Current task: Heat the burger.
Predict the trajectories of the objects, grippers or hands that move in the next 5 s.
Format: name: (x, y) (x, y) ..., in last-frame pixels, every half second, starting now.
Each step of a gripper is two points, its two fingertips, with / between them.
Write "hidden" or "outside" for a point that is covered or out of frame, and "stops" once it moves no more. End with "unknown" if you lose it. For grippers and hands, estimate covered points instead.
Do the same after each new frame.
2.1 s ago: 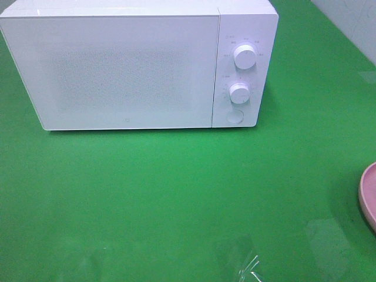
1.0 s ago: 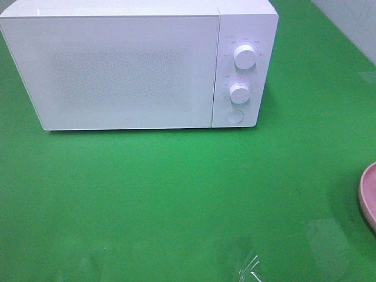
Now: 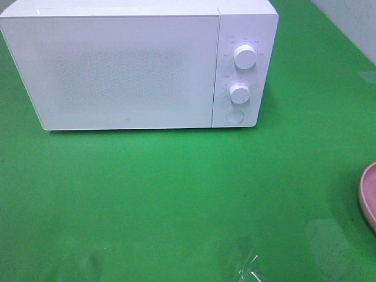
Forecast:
black robot gripper: outside outside (348, 86)/(359, 86) (314, 103)/(325, 103) (282, 120)/(292, 122) (265, 126)/(276, 130) (259, 125)/(269, 129) (257, 132)/(264, 138) (255, 140)/(258, 147) (249, 139)/(251, 147) (243, 132)/(245, 140)

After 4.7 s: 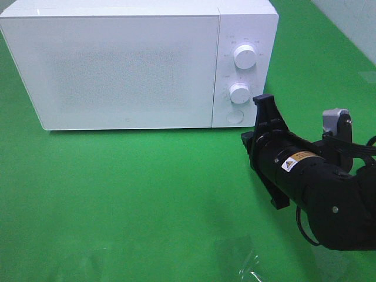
white microwave door: (115, 73) (115, 73) (115, 73) (115, 73) (115, 73) (115, 73) (115, 73) (114, 74) (110, 89) (76, 122) (62, 132)
black robot gripper: (245, 136)/(247, 144) (241, 130)/(243, 137) (238, 123)/(239, 130) (235, 118)/(236, 125) (234, 116)/(236, 122) (235, 114)/(236, 120) (236, 113)/(237, 119) (233, 114)/(234, 120) (230, 114)/(231, 120) (232, 114)/(233, 120) (241, 125)/(240, 131)

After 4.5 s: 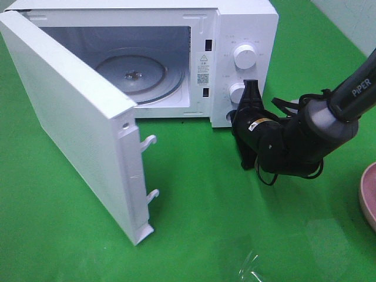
white microwave door: (76, 122) (62, 132) (47, 142) (35, 150) stops
black robot gripper: (232, 114)/(233, 120) (241, 125)/(240, 131) (249, 136)/(247, 142) (257, 146)/(253, 152) (266, 181)/(267, 188) (303, 219)/(309, 222) (308, 231)/(329, 227) (334, 223)/(359, 213) (347, 213)/(370, 202) (351, 208)/(373, 196) (344, 215)/(369, 202)

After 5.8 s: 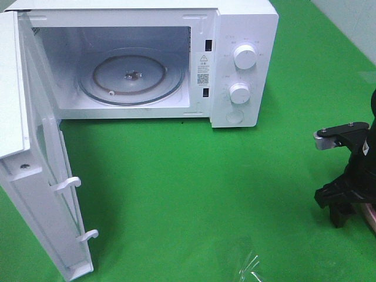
pink plate: (375, 200) (375, 200) (375, 200) hidden hidden hidden hidden hidden hidden (354, 199) (315, 184)
black robot gripper: (337, 226)/(365, 207) (363, 220)/(371, 214) (365, 219)/(373, 213) (375, 211)/(375, 206) (375, 210)/(375, 205) (375, 214)/(375, 208) (375, 216)/(375, 210) (361, 220)/(362, 220) (347, 224)/(348, 229) (330, 218)/(331, 227) (311, 201)/(312, 211)

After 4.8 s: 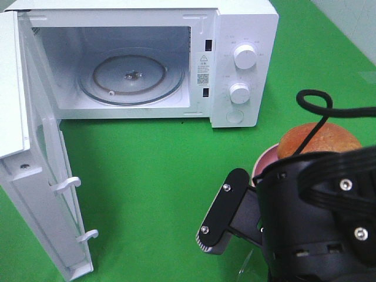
pink plate: (326, 188) (300, 177) (255, 170) (232, 157) (209, 150) (204, 149) (193, 152) (176, 154) (174, 143) (161, 126) (147, 111)
burger: (320, 164) (290, 157) (238, 151) (214, 140) (193, 132) (189, 131) (176, 136) (160, 137) (159, 126) (147, 109) (134, 94)
black robot gripper: (317, 207)/(318, 216) (303, 193)/(303, 203) (266, 187)/(267, 196) (248, 173)/(249, 182) (232, 163)/(233, 173) (230, 160)/(231, 169) (222, 161)/(224, 170) (211, 162)/(214, 172) (209, 151)/(211, 161) (193, 133)/(195, 143) (174, 118)/(176, 126)

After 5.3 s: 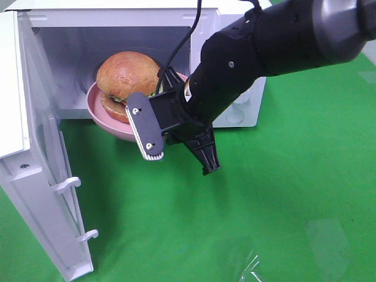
pink plate: (143, 105) (136, 94) (136, 87) (137, 78) stops
burger: (130, 87) (123, 76) (121, 68) (124, 59) (123, 55) (123, 59) stops
black robot gripper: (164, 110)/(166, 119) (155, 100)/(156, 108) (149, 92)/(150, 99) (147, 83)/(148, 90) (146, 80)/(147, 87) (143, 78)/(143, 93) (140, 71)/(140, 103) (145, 71)/(145, 114) (155, 76)/(155, 126) (181, 94)/(178, 148) (216, 119)/(201, 173)

